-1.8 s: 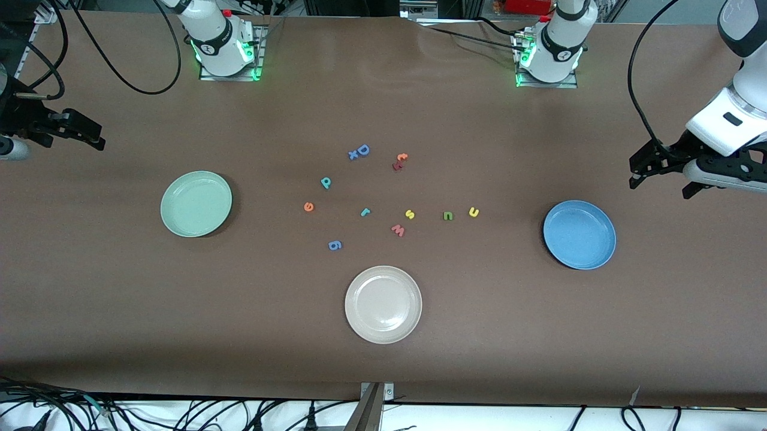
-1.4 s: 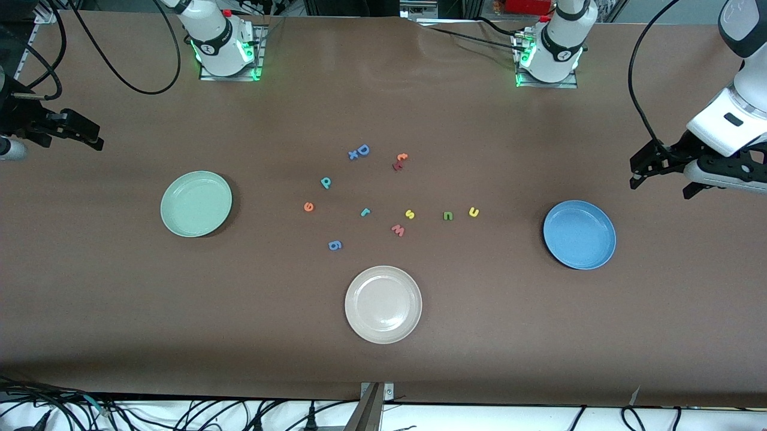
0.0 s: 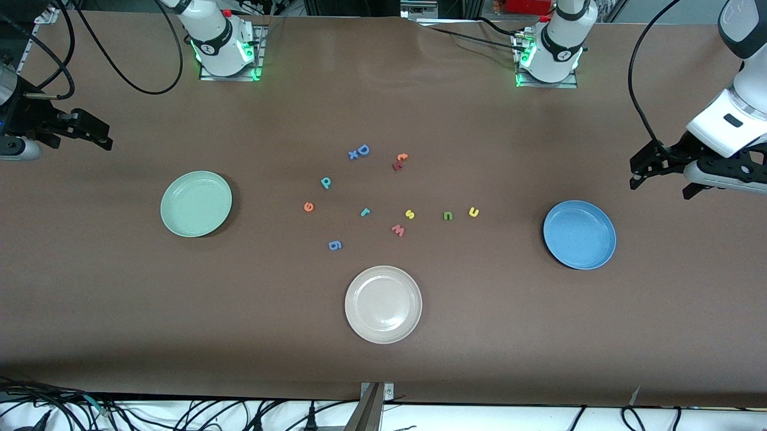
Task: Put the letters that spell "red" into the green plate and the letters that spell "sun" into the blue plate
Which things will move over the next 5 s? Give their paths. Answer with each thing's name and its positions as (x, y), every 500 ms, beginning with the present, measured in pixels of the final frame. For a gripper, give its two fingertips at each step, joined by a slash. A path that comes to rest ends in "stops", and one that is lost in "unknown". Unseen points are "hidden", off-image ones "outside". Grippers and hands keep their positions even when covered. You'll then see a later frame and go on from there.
robot's left gripper: (633, 185)/(681, 194) (634, 185)/(682, 194) (634, 185)/(682, 194) (634, 185)/(682, 194) (634, 185)/(682, 194) (634, 185)/(683, 194) (634, 185)/(683, 194) (634, 185)/(683, 194) (635, 185)/(683, 194) (632, 183)/(680, 191) (584, 179)/(627, 188)
robot's right gripper: (61, 145)/(109, 147) (63, 146)/(110, 147) (63, 146)/(111, 148) (65, 147)/(112, 148) (66, 147)/(113, 148) (66, 147)/(114, 148) (66, 147)/(114, 148) (71, 150)/(118, 150) (109, 162)/(153, 160) (218, 185)/(256, 190) (285, 192)/(316, 206)

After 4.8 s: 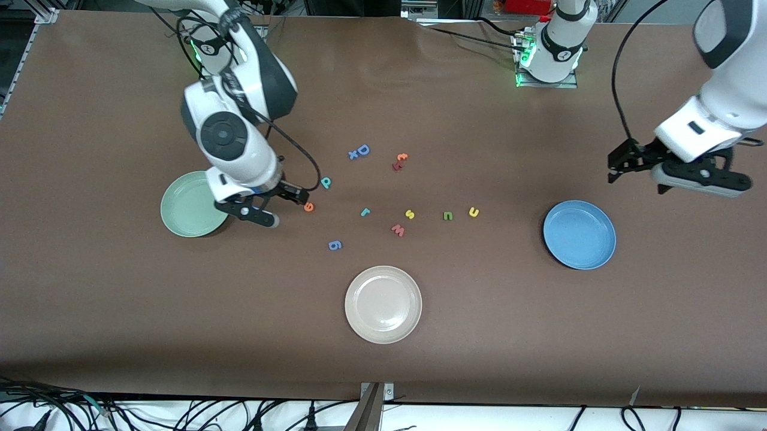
robot's left gripper: (609, 179)/(654, 189) (541, 191)/(579, 202) (501, 206)/(534, 219) (474, 207)/(504, 219) (465, 207)/(493, 218) (465, 208)/(487, 217) (465, 208)/(481, 214) (466, 208)/(476, 212) (472, 212)/(482, 216) (544, 221)/(554, 227) (572, 224)/(582, 229)
robot's right gripper: (263, 189)/(297, 201) (302, 200)/(333, 214) (335, 209)/(360, 227) (353, 204)/(371, 220) (359, 208)/(368, 217) (361, 213)/(365, 217) (319, 208)/(325, 211) (246, 211)/(252, 212) (190, 203)/(197, 203) (190, 200)/(196, 200) (186, 201)/(203, 200)

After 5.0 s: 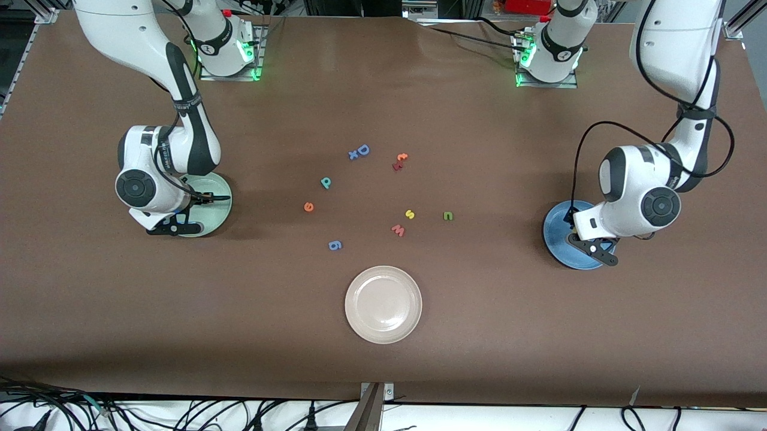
orange letter e: (309, 207) (309, 207) (309, 207) (309, 207) (309, 207) (308, 208) (301, 212) (258, 213) hidden hidden hidden
robot's left gripper: (572, 225)/(582, 231) (574, 231)/(585, 238) (565, 219)/(593, 238) (511, 204)/(539, 224) (459, 201)/(491, 210) (455, 209)/(486, 213) (436, 216)/(466, 216) (436, 220)/(464, 220) (439, 214)/(467, 217) (439, 213)/(463, 216) (443, 214)/(454, 215)
robot's right gripper: (185, 201)/(205, 201) (217, 195)/(243, 199) (270, 191)/(294, 200) (299, 195)/(320, 206) (302, 202)/(321, 211) (306, 205)/(319, 212) (299, 210)/(308, 213) (249, 209)/(259, 211) (204, 201)/(214, 202) (203, 200)/(212, 201) (197, 200)/(220, 202)

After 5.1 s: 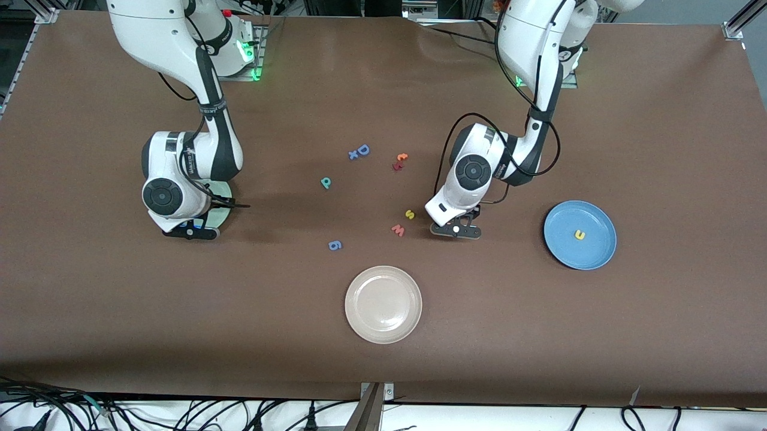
robot's left gripper: (443, 214)/(454, 215) (479, 228)/(490, 231) (545, 240)/(555, 247) (560, 235)/(573, 244) (542, 227)/(568, 247) (470, 213)/(500, 223) (428, 206)/(459, 213) (414, 209)/(444, 217) (407, 209)/(436, 217) stops
robot's right gripper: (196, 200)/(224, 203) (236, 190)/(265, 197) (289, 176)/(313, 191) (314, 174)/(333, 190) (316, 178)/(331, 191) (318, 177)/(332, 190) (319, 176)/(331, 188) (324, 179)/(330, 185) (323, 180)/(330, 185) (286, 184)/(293, 189) (224, 185)/(233, 188)

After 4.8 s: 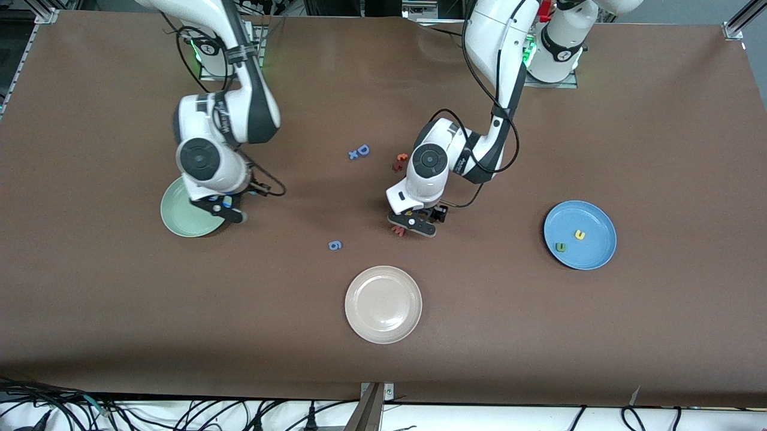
robot's left gripper: (405, 208)/(431, 218) (405, 212)/(431, 223) (404, 212)/(428, 224) (406, 215)/(424, 224) (411, 218)/(421, 223) (430, 227)/(440, 232) (512, 244)/(522, 251) (569, 242)/(578, 251) (568, 235)/(584, 251) (565, 210)/(597, 229) (553, 188)/(593, 201)
robot's right gripper: (245, 184)/(254, 188) (189, 189)/(198, 191) (177, 197)/(185, 198) (178, 199)/(187, 201) (179, 200)/(188, 201) (167, 204)/(194, 207) (166, 203)/(199, 205) (155, 207)/(191, 207) (145, 209)/(183, 207) (116, 195)/(158, 192) (76, 169)/(120, 167)

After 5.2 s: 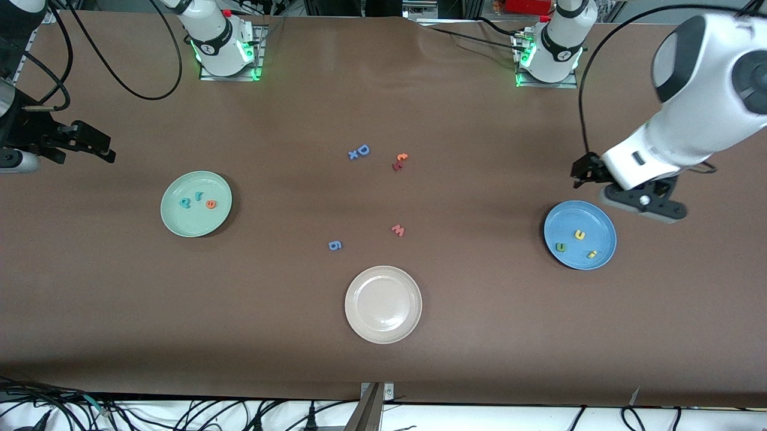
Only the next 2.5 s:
robot's left gripper: (576, 184)/(619, 197) (619, 184)/(668, 194) (630, 171)/(678, 181) stops

